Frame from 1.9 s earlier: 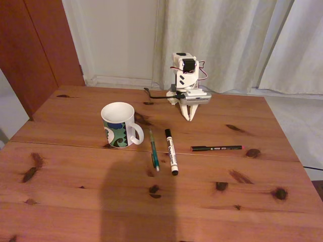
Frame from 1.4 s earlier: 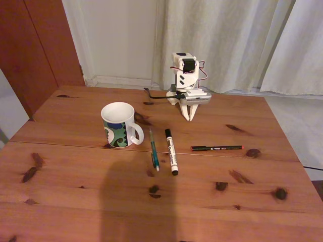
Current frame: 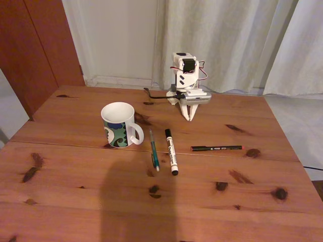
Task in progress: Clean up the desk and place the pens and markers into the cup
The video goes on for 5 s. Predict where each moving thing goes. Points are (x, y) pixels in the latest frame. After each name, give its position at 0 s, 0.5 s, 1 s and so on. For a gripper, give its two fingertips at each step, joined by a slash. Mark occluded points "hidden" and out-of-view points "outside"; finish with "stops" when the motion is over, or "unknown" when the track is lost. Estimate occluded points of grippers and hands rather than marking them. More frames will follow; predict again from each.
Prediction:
gripper: (189, 121)/(189, 121) (189, 121)/(189, 121) (189, 121)/(189, 121) (189, 121)/(189, 121) (187, 119)/(187, 119) (181, 115)/(181, 115) (176, 117)/(176, 117) (179, 117)/(179, 117) (178, 122)/(177, 122) (197, 139)/(197, 139) (223, 139)/(223, 139)

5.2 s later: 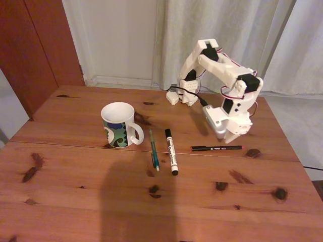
gripper: (225, 143)/(225, 143) (225, 148)/(220, 143) (218, 152)/(213, 146) (212, 156)/(207, 148) (213, 156)/(207, 148) (212, 155)/(206, 147) (216, 152)/(210, 144) (217, 151)/(210, 143) (214, 141)/(207, 133) (219, 147)/(211, 140) (216, 149)/(209, 142)

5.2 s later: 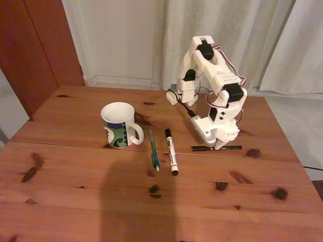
black pen with red ends: (217, 148) (217, 147) (217, 147) (214, 144) (208, 140) (189, 134) (177, 124) (177, 108) (173, 95) (164, 85) (155, 76)
gripper: (215, 149)/(208, 142) (213, 151)/(206, 144) (212, 150)/(206, 144) (210, 150)/(209, 149) (208, 144)/(207, 143) (180, 138)/(180, 137) (171, 124)/(171, 124) (172, 102)/(172, 104) (167, 102)/(167, 103) (152, 103)/(151, 104) (155, 78)/(154, 78)

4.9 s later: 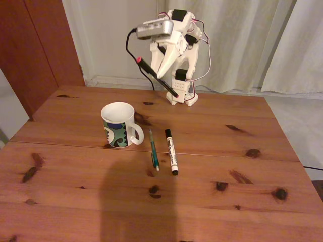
black pen with red ends: (157, 78) (144, 79) (127, 87) (118, 87) (111, 89) (106, 94) (107, 108) (109, 117) stops
gripper: (156, 81)/(155, 81) (144, 80)/(142, 79) (125, 92)/(124, 92) (116, 87)/(115, 86) (108, 87)/(107, 87) (102, 96)/(101, 95) (101, 97)/(98, 95) (108, 95)/(105, 93) (165, 102)/(158, 102) (175, 114)/(168, 114) (177, 126)/(171, 125)

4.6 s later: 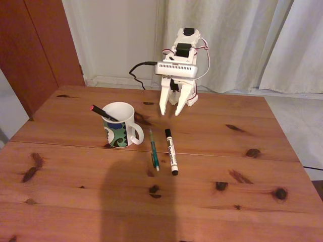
white marker with black cap: (172, 152) (172, 152) (172, 152) (172, 152) (172, 152) (172, 152) (172, 152) (177, 151) (172, 133) (164, 113) (157, 92)
gripper: (175, 117)/(168, 116) (179, 130)/(172, 129) (180, 140)/(174, 139) (180, 142)/(174, 142) (180, 145)/(174, 144) (180, 147)/(173, 146) (180, 146)/(174, 145) (180, 147)/(174, 146) (177, 149)/(173, 149) (176, 144)/(173, 143) (171, 105)/(168, 106)

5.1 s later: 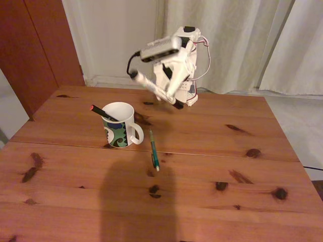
white marker with black cap: (156, 90) (134, 90) (112, 91) (99, 93) (100, 99) (99, 102) (99, 103) (103, 109) (111, 116) (116, 120) (116, 120)
gripper: (167, 99)/(164, 100) (135, 93)/(132, 94) (111, 102)/(109, 102) (104, 104)/(102, 104) (106, 108)/(104, 108) (102, 106)/(101, 106) (104, 110)/(103, 109) (108, 114)/(106, 113) (110, 115)/(106, 113) (122, 102)/(117, 101) (150, 111)/(150, 111)

